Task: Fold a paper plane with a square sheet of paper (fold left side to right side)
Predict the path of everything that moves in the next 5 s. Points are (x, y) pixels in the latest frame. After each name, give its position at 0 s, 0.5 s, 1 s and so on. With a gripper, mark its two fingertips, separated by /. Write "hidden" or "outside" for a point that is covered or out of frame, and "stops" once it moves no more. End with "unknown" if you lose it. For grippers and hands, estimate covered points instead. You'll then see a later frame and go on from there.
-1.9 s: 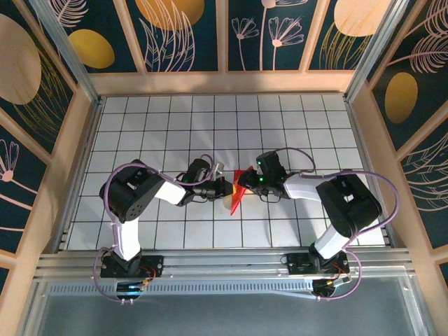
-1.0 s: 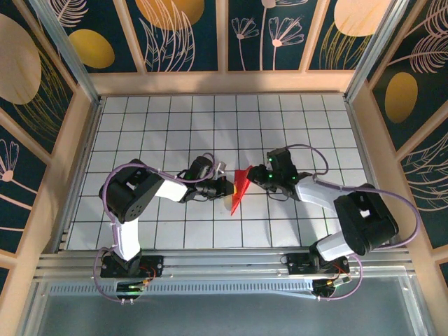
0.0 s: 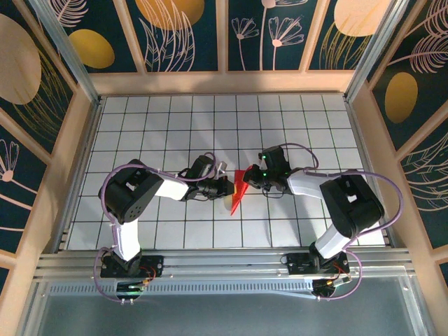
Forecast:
robot's left gripper: (235, 192)/(235, 191) (235, 192)/(235, 192) (235, 192)/(235, 192) (235, 192)/(235, 192) (235, 192)/(235, 192) (234, 191)/(236, 191) (231, 183)/(232, 183) (239, 194)/(239, 194) (238, 201)/(238, 201) stops

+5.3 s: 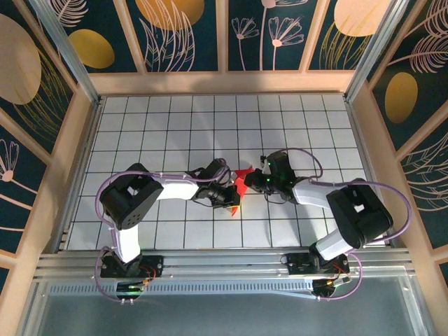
robot's right gripper: (244, 181)/(244, 181) (241, 185)/(241, 185) (241, 187)/(241, 187) (245, 182)/(245, 182) (252, 173)/(252, 173) (260, 165)/(260, 165) (247, 180)/(248, 180) (238, 191)/(238, 192) (238, 193)/(238, 193) (249, 181)/(249, 182) (244, 178)/(244, 178)

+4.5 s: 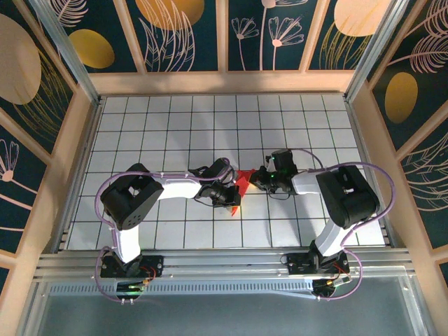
robot's left gripper: (238, 204)/(238, 204) (238, 204)/(238, 204) (238, 204)/(238, 204) (240, 201)/(240, 201) (237, 207)/(237, 207) (236, 210)/(236, 210) (236, 213)/(236, 212) (235, 213)/(236, 213) (236, 214)/(236, 214) (236, 214)/(236, 214) (235, 218)/(235, 218)
robot's right gripper: (249, 181)/(249, 181) (243, 178)/(243, 178) (239, 189)/(239, 189) stops

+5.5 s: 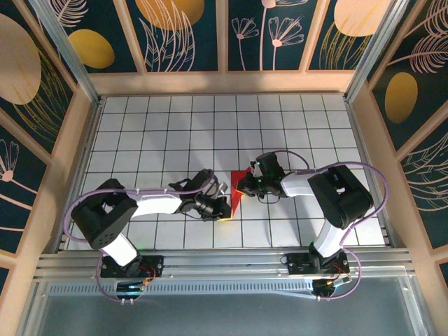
robot's left gripper: (231, 217)/(231, 217) (240, 204)/(240, 204) (241, 202)/(241, 202) (238, 205)/(239, 205) (237, 210)/(237, 210) (231, 220)/(231, 220) (226, 205)/(226, 205) (197, 176)/(208, 173) (169, 173)/(186, 165) (162, 180)/(178, 170) (162, 180)/(179, 171)
robot's right gripper: (237, 190)/(237, 190) (237, 190)/(237, 190) (237, 190)/(237, 190) (237, 190)/(237, 190) (236, 190)/(236, 190) (236, 190)/(236, 190) (236, 182)/(237, 182) (242, 168)/(255, 173) (226, 169)/(243, 174) (231, 177)/(245, 179) (234, 178)/(245, 180)

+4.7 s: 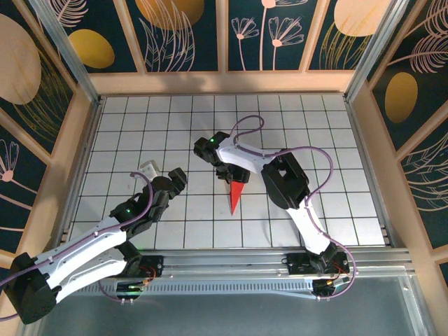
red folded paper: (237, 185) (238, 186) (238, 186) (238, 182) (246, 165) (252, 154) (237, 164) (226, 176) (225, 183) (230, 186) (230, 186)
robot's left gripper: (161, 180)/(178, 171) (162, 180)/(179, 171) (162, 181)/(180, 172) (162, 179)/(181, 169) (167, 170)/(182, 157) (176, 169)/(190, 157) (179, 165)/(192, 153) (178, 166)/(192, 154) (178, 167)/(191, 155) (196, 173)/(206, 166) (214, 173)/(223, 168)
robot's right gripper: (233, 177)/(245, 179) (235, 181)/(245, 182) (236, 184)/(242, 185) (238, 177)/(238, 177) (253, 159)/(254, 159) (261, 151)/(261, 151) (245, 164)/(245, 164) (233, 175)/(233, 175) (233, 179)/(233, 179) (236, 183)/(236, 183) (236, 183)/(236, 183)

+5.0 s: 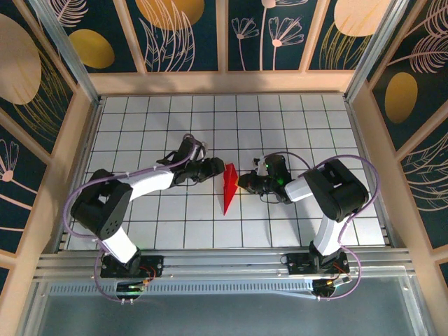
robot's left gripper: (214, 173)/(223, 169) (222, 179)/(225, 178) (221, 176)/(222, 176) (222, 178)/(222, 178) (226, 176)/(226, 176) (226, 177)/(226, 177) stops
robot's right gripper: (236, 183)/(236, 183) (236, 184)/(236, 184) (238, 181)/(239, 182) (240, 168)/(250, 172) (230, 185)/(242, 189) (227, 185)/(238, 190) (227, 185)/(240, 190) (228, 185)/(241, 190) (227, 188)/(239, 192) (225, 190)/(236, 193) (231, 191)/(235, 192)

